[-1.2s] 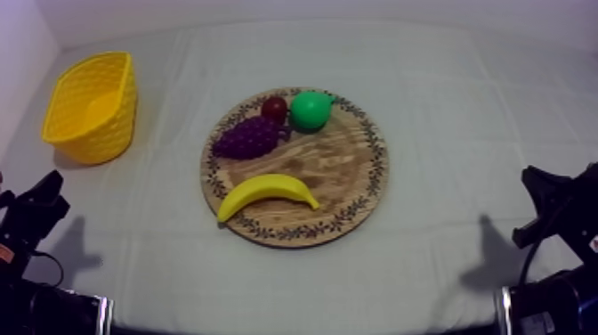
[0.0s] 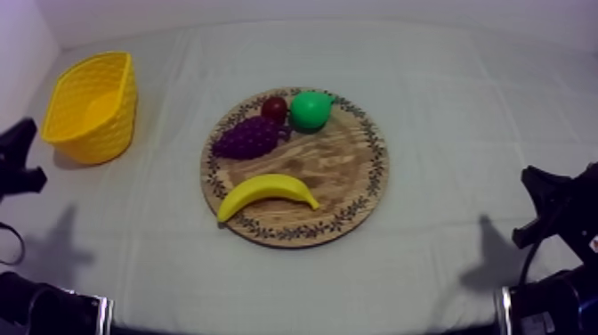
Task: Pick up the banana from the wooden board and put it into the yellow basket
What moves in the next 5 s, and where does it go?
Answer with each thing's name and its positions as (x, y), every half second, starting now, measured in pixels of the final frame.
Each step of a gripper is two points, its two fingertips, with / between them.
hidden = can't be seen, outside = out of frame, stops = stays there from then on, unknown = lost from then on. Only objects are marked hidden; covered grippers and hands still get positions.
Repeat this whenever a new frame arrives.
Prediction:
yellow banana: (267, 191) (267, 191) (267, 191) (267, 191) (267, 191) (267, 191) (267, 191) (268, 191) (273, 191) (270, 163) (221, 79)
robot's left gripper: (33, 118)/(33, 118) outside (220, 69)/(222, 72) (221, 140)/(223, 145) (198, 132)/(226, 181) (209, 144)/(237, 193) (226, 156)/(254, 198) (244, 168)/(267, 205) (252, 184)/(268, 207) (250, 178)/(264, 191) (206, 72)/(221, 82)

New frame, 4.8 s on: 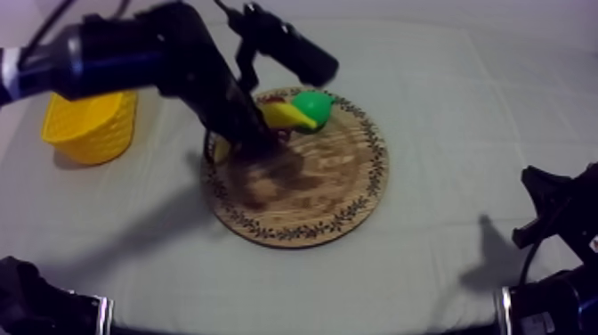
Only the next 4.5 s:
yellow banana: (260, 122) (163, 16) (86, 51) (88, 88) (92, 99) (95, 110) stops
robot's left gripper: (235, 124)/(250, 136) (141, 31)/(157, 36) (73, 68)/(88, 67) (80, 110)/(94, 108) (87, 110)/(102, 108) (84, 114)/(108, 112) (89, 96)/(94, 96) (58, 115)/(58, 115) (56, 179)/(56, 179) (55, 179)/(55, 179)

